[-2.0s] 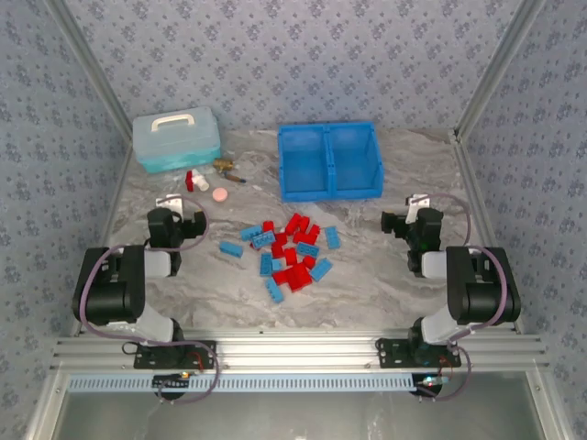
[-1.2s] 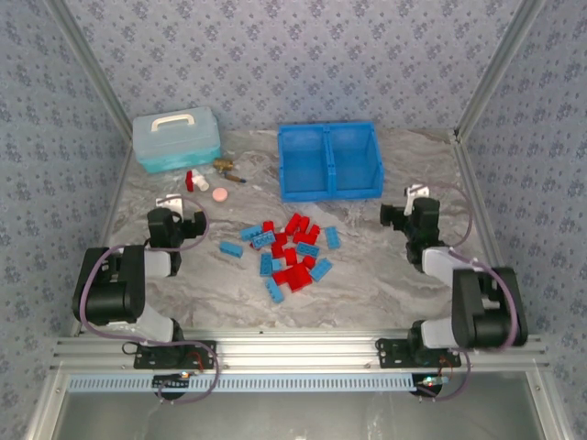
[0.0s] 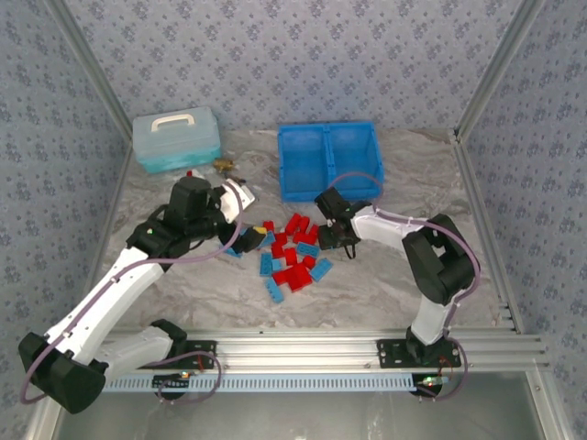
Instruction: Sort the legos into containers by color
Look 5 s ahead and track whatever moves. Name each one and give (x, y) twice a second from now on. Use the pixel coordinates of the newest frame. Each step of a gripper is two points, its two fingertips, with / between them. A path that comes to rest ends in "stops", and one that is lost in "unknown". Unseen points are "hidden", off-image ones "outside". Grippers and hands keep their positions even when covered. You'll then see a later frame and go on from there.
robot's left gripper: (241, 202)/(263, 230) (237, 212)/(258, 242) stops
robot's right gripper: (326, 241)/(342, 238) (332, 228)/(342, 226) (351, 149)/(361, 150) (343, 159)/(354, 160) (345, 151)/(357, 152) (320, 220)/(340, 215) (315, 280)/(339, 260) (315, 277)/(334, 263) (313, 274)/(327, 263) (317, 242)/(334, 233) (339, 141)/(357, 142)

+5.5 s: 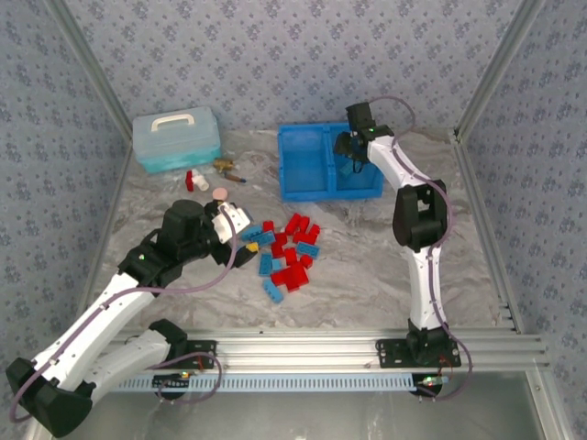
blue lego brick: (266, 264) (266, 264) (266, 264) (266, 264) (266, 264) (263, 270) (257, 272) hidden hidden (360, 180) (360, 180)
small blue lego brick: (277, 265) (277, 265) (277, 265) (277, 265) (277, 265) (285, 273) stops
robot's left gripper: (233, 213)/(254, 244) (233, 213)/(255, 244) (219, 213)/(252, 215) (253, 256)/(273, 256) (259, 258)/(273, 258) (255, 264)/(271, 264) (255, 263)/(262, 263) (319, 173)/(327, 174) (356, 144)/(363, 145) (357, 150)/(370, 154) (307, 135)/(326, 140)
robot's right gripper: (342, 148)/(358, 153) (340, 138)/(362, 147) (317, 169)/(348, 167) (332, 207)/(365, 204) (336, 208)/(369, 207) (336, 209)/(369, 208) (332, 206)/(365, 206) (356, 202)/(391, 206) (374, 214)/(410, 221) (375, 216)/(410, 223) (345, 231)/(377, 230)

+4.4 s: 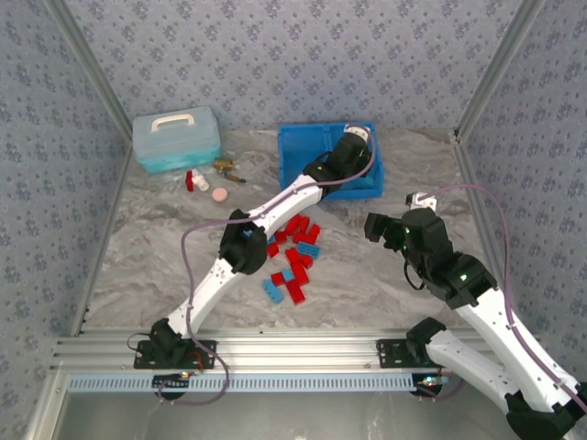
small red lego brick: (306, 260) (306, 260) (306, 260) hidden hidden hidden hidden (308, 188) hidden hidden hidden
robot's left gripper: (354, 151)/(368, 154) (330, 131)/(347, 136) (254, 212)/(281, 219) (232, 221)/(265, 226) (231, 225)/(265, 231) (231, 225)/(265, 230) (235, 237)/(267, 236) (249, 262)/(277, 257) (276, 254)/(296, 251) (279, 258)/(290, 256) (290, 230)/(300, 229)
robot's right gripper: (375, 216)/(410, 223) (358, 226)/(392, 228) (316, 251)/(333, 248) (302, 264)/(315, 260) (298, 262)/(306, 260) (298, 213)/(307, 210) (295, 160)/(304, 159) (293, 164)/(307, 162) (320, 170)/(348, 168) (342, 188)/(373, 187) (337, 195)/(367, 194)

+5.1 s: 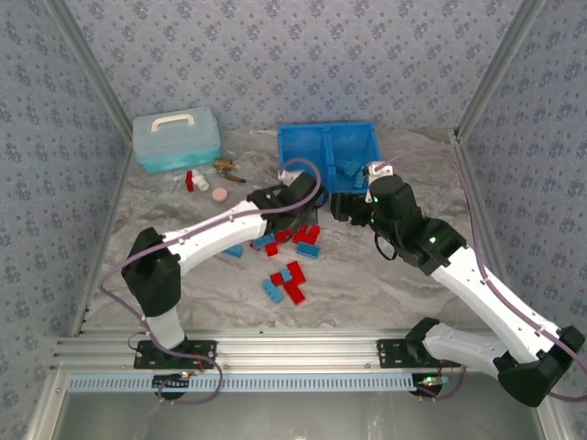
small red lego brick: (314, 231) (314, 231) (314, 231) (314, 231) hidden hidden hidden hidden hidden (303, 180) (303, 180)
robot's left gripper: (297, 212)/(307, 211) (303, 159)/(312, 159) (297, 162)/(314, 162) (256, 160)/(281, 162) (230, 217)/(258, 224) (234, 218)/(263, 225) (236, 217)/(266, 223) (237, 215)/(267, 220) (243, 221)/(272, 225) (258, 227)/(288, 233) (303, 216)/(325, 221)
robot's right gripper: (338, 195)/(369, 194) (351, 203)/(383, 204) (350, 212)/(381, 212) (319, 227)/(347, 230) (305, 225)/(324, 229) (308, 224)/(320, 226) (314, 230)/(324, 232) (300, 189)/(307, 189) (295, 158)/(302, 159) (298, 165)/(309, 165) (345, 170)/(369, 172)

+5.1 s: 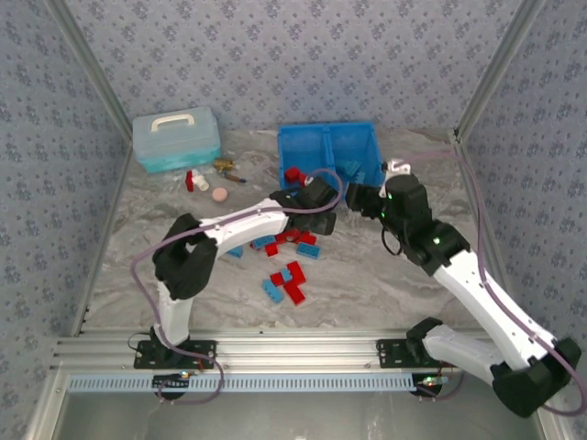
blue lego brick: (307, 249) (307, 249) (307, 249) (307, 249) (307, 249) (307, 249) (307, 249) (307, 249) (307, 249) (307, 248) (317, 225)
robot's left gripper: (305, 218)/(327, 223) (305, 221)/(321, 225) (307, 226)/(316, 228) (312, 171)/(322, 172) (300, 150)/(309, 151) (300, 152)/(314, 153) (261, 157)/(287, 161) (231, 201)/(264, 207) stops
robot's right gripper: (353, 185)/(379, 188) (359, 211)/(384, 216) (357, 208)/(387, 215) (359, 207)/(391, 214) (368, 213)/(399, 222) (366, 215)/(398, 222) (317, 262)/(337, 238) (300, 249)/(314, 233) (305, 256)/(315, 244) (307, 262)/(314, 253) (309, 236)/(315, 229)

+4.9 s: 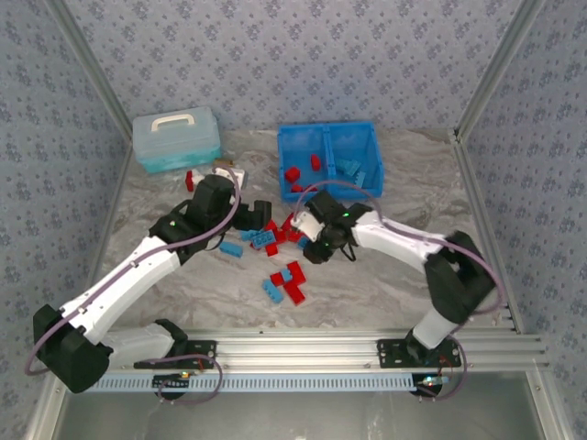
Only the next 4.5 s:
blue lego brick: (308, 244) (350, 151) (350, 174) hidden hidden hidden (351, 179) stops
long red lego brick: (291, 221) (291, 221) (291, 221) hidden hidden hidden hidden hidden (313, 182) (316, 182)
robot's left gripper: (232, 202)/(265, 206) (233, 202)/(265, 207) (232, 211)/(264, 214) (267, 217)/(296, 226) (282, 215)/(306, 226) (284, 218)/(293, 222) (292, 207)/(299, 210) (302, 155)/(309, 156) (307, 151)/(320, 153) (278, 159)/(300, 163)
robot's right gripper: (311, 255)/(316, 248) (343, 163)/(351, 160) (346, 165)/(361, 164) (349, 158)/(375, 156) (355, 206)/(386, 202) (356, 212)/(386, 209) (356, 210)/(386, 208) (361, 212)/(391, 213) (364, 218)/(395, 220) (334, 234)/(365, 223)

